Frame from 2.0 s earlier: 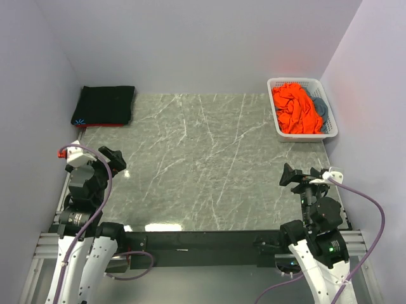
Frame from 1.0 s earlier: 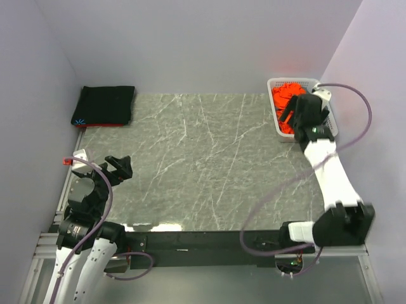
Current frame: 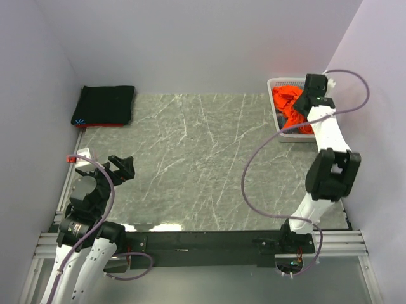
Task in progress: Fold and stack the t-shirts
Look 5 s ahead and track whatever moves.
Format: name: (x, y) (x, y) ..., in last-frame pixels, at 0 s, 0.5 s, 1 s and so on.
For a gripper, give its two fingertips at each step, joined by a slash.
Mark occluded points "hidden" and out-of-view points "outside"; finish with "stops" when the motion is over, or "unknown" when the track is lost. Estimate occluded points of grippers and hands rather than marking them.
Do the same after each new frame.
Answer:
orange t-shirt: (296, 108) (262, 105) (210, 173) (206, 178) (206, 178) (205, 178) (199, 174) (194, 147) (189, 163) (185, 178) (187, 176)
robot's left gripper: (110, 162)/(131, 157) (110, 163)/(131, 157) (114, 162)/(135, 156) (149, 178)/(166, 172) (158, 196)/(172, 192) (167, 194)/(167, 194) (156, 184)/(156, 184) (120, 146)/(120, 146) (113, 157)/(113, 157) stops
robot's right gripper: (299, 109)/(299, 109) (262, 75)/(262, 75) (242, 127)/(256, 130) (242, 176)/(253, 176) (236, 181)/(247, 181) (236, 186)/(248, 187) (233, 186)/(235, 186) (263, 140)/(263, 140) (258, 159)/(269, 163) (214, 193)/(225, 190) (212, 196)/(222, 193)

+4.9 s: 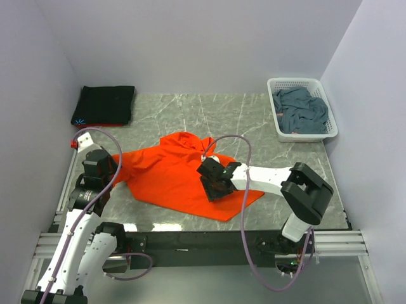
orange t-shirt: (185, 178) (197, 167) (198, 167) (198, 167) (197, 167) (196, 169) stops
robot's left gripper: (111, 158)/(111, 158) (114, 156)/(114, 156) (119, 156)/(119, 156) (119, 156)/(119, 156) (116, 155)/(116, 155) (118, 153)/(118, 153) (127, 137)/(127, 137) (124, 137)/(124, 137) stops
robot's right gripper: (212, 198)/(222, 194) (241, 161)/(252, 163) (214, 187)/(225, 181) (213, 193)/(221, 184) (207, 206)/(207, 206) (218, 164)/(218, 164) (219, 164)/(226, 160) (195, 194)/(202, 189) (194, 193)/(200, 188) (200, 191)/(205, 187) (203, 188)/(206, 186)

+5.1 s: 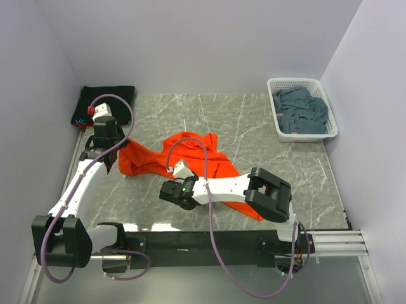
orange t-shirt: (193, 170) (193, 170) (193, 170) (193, 170) (193, 170) (193, 169) (180, 163) (161, 157) (168, 169) (177, 176) (185, 183)
robot's left gripper: (123, 137)/(123, 137) (123, 137)/(123, 137) (123, 137)/(123, 137) (124, 137)/(124, 137) (124, 137)/(124, 137) (122, 137)/(122, 137) (107, 94)/(107, 94) (43, 74)/(43, 74) (47, 94)/(47, 94) (125, 126)/(125, 126) (136, 117)/(136, 117)
robot's right gripper: (204, 188)/(206, 186) (201, 188)/(205, 185) (199, 191)/(203, 188) (198, 192)/(202, 189) (200, 193)/(200, 193) (202, 181)/(202, 181) (258, 113)/(258, 113) (322, 95)/(322, 95) (312, 114)/(312, 114) (258, 141)/(258, 141) (257, 132)/(257, 132)

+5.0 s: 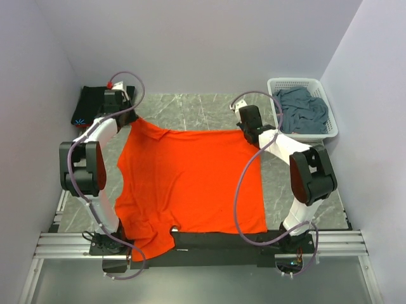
orange t-shirt: (186, 184) (187, 168) (187, 170) (186, 174) (185, 178) stops
robot's left gripper: (137, 116)/(137, 116) (140, 111)/(140, 111) (137, 112)/(137, 112) (139, 138)/(139, 138) (134, 144)/(134, 144) (135, 153)/(135, 153) (119, 157)/(131, 146) (122, 148)/(133, 139) (128, 141)/(131, 139) (122, 148)/(122, 148) (120, 148)/(120, 148)
robot's right gripper: (257, 130)/(257, 130) (257, 121)/(257, 121) (260, 121)/(260, 121) (258, 134)/(258, 134) (260, 145)/(260, 145) (257, 150)/(258, 150) (253, 149)/(262, 147) (256, 146)/(265, 149) (253, 143)/(261, 147) (251, 141)/(259, 144) (249, 137)/(255, 140)

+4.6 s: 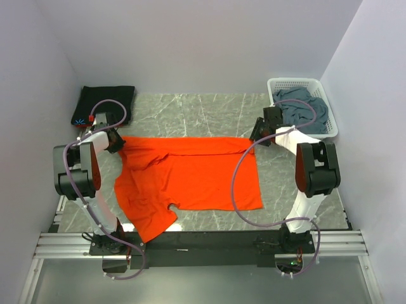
robot's left gripper: (120, 148)/(120, 148) (120, 149)/(120, 149) (119, 149)/(119, 149) (119, 147)/(119, 147) (115, 148)/(121, 145) (106, 144)/(120, 133) (113, 160)/(127, 148) stops
robot's right gripper: (251, 139)/(258, 142) (249, 141)/(254, 143) (251, 142)/(251, 142) (253, 135)/(255, 136) (254, 136)/(261, 139) (251, 142)/(256, 148) (251, 136)/(255, 143) (256, 135)/(260, 143) (249, 142)/(252, 149) (249, 143)/(251, 149) (250, 145)/(251, 145)

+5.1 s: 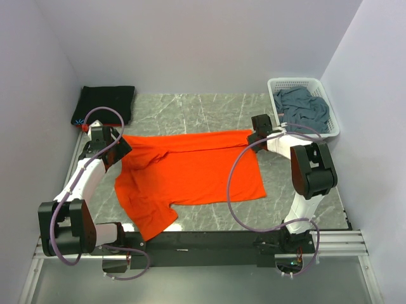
robot's left gripper: (114, 160)/(128, 149) (115, 160)/(128, 149) (116, 163)/(131, 153) (127, 174)/(142, 164) (127, 182)/(143, 173) (121, 171)/(135, 162) (126, 164)/(138, 157) (127, 164)/(139, 157) stops
robot's right gripper: (251, 144)/(251, 144) (251, 144)/(253, 148) (230, 139)/(238, 143) (228, 171)/(236, 174) (248, 173)/(256, 178) (230, 158)/(235, 160) (170, 156)/(174, 156) (158, 159)/(163, 159) (158, 159)/(162, 159) stops

